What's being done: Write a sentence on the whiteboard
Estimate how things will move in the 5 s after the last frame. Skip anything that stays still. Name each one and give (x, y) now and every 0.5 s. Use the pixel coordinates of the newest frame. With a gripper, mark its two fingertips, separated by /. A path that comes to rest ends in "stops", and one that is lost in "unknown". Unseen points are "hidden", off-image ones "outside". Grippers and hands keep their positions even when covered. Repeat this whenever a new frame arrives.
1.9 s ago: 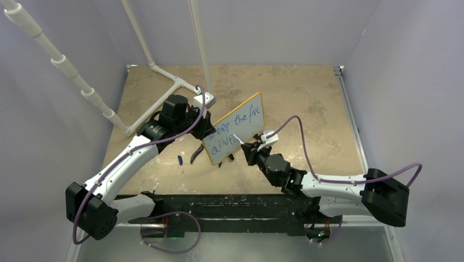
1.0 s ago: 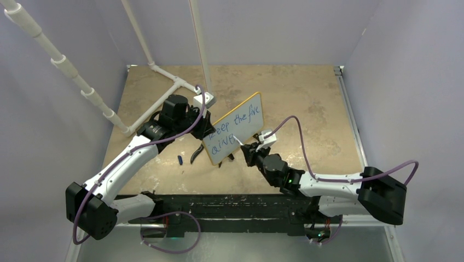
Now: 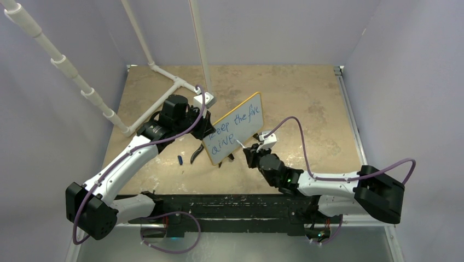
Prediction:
white marker: (244, 147) (244, 146) (247, 144) (254, 139) (257, 134) (265, 131) (268, 132) (263, 133) (253, 134) (241, 127) (234, 124)
blue marker cap: (180, 160) (180, 160) (180, 160) (180, 160) (180, 160) (180, 160) hidden hidden (173, 114) (201, 103) (215, 101)
robot's left gripper: (214, 128)/(215, 129) (214, 128)/(215, 129) (211, 126)/(215, 130) (193, 111)/(211, 118) (164, 127)/(185, 122) (165, 154)/(179, 147) (175, 158)/(181, 155) (177, 154)/(179, 154) (166, 104)/(167, 103) (203, 94)/(203, 93) (212, 96)/(213, 96)
robot's right gripper: (245, 148)/(246, 148) (245, 147)/(246, 147) (247, 145)/(248, 145) (258, 141)/(259, 141) (259, 136)/(260, 136) (270, 133)/(271, 133) (270, 135)/(271, 134) (266, 136)/(267, 135) (255, 136)/(256, 135) (242, 128)/(243, 127) (236, 125)/(237, 125)

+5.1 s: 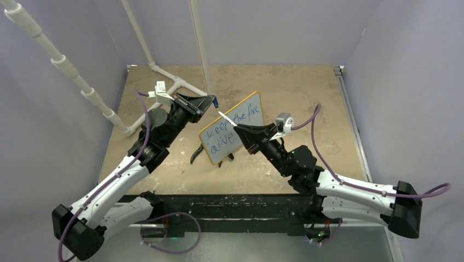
white marker: (233, 124) (232, 122) (231, 119) (231, 116) (226, 112) (225, 109) (231, 106) (245, 105) (247, 113) (243, 117) (242, 117)
blue marker cap: (215, 102) (216, 103) (218, 103) (219, 103) (214, 97) (214, 94) (221, 90) (236, 88) (236, 97) (231, 102) (232, 103)
robot's left gripper: (213, 97)/(213, 96) (214, 97)/(214, 96) (216, 99)/(216, 98) (216, 98)/(216, 97) (211, 94)/(211, 93) (210, 93)/(211, 92) (216, 93)/(220, 91) (219, 92)/(231, 98) (232, 96)/(243, 104) (232, 95)/(239, 101) (235, 96)/(236, 97)
robot's right gripper: (235, 125)/(236, 125) (235, 124)/(236, 124) (236, 123)/(237, 122) (235, 120)/(236, 119) (229, 113)/(230, 113) (225, 110)/(226, 109) (233, 104)/(235, 104) (251, 110)/(251, 109) (249, 116)/(250, 116) (245, 119)/(246, 119) (246, 120)/(246, 119)

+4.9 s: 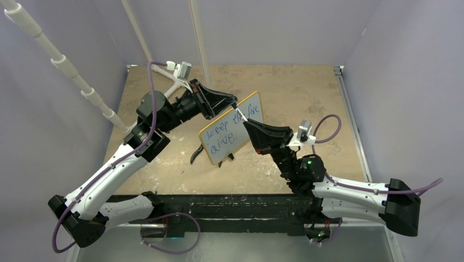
white marker: (243, 117) (240, 117) (236, 118) (232, 115) (228, 112) (230, 108) (239, 100) (248, 93) (267, 107) (279, 129) (285, 146)
blue marker cap: (233, 103) (230, 102) (225, 104) (221, 102) (216, 99) (218, 94) (229, 84) (239, 74) (260, 93) (274, 117) (283, 134)
robot's left gripper: (235, 96)/(236, 97) (233, 96)/(234, 97) (227, 99)/(229, 100) (224, 99)/(225, 100) (221, 94)/(222, 95) (219, 93)/(221, 94) (220, 89)/(221, 90) (226, 91)/(236, 97) (202, 87)/(223, 94) (161, 109)/(183, 108) (157, 107)/(181, 105)
robot's right gripper: (245, 120)/(246, 120) (243, 118)/(244, 117) (239, 118)/(240, 117) (235, 116)/(236, 115) (231, 110)/(232, 109) (230, 109)/(231, 108) (228, 104)/(229, 104) (245, 97)/(247, 96) (283, 103)/(284, 103) (287, 126)/(288, 126) (280, 126)/(296, 131)

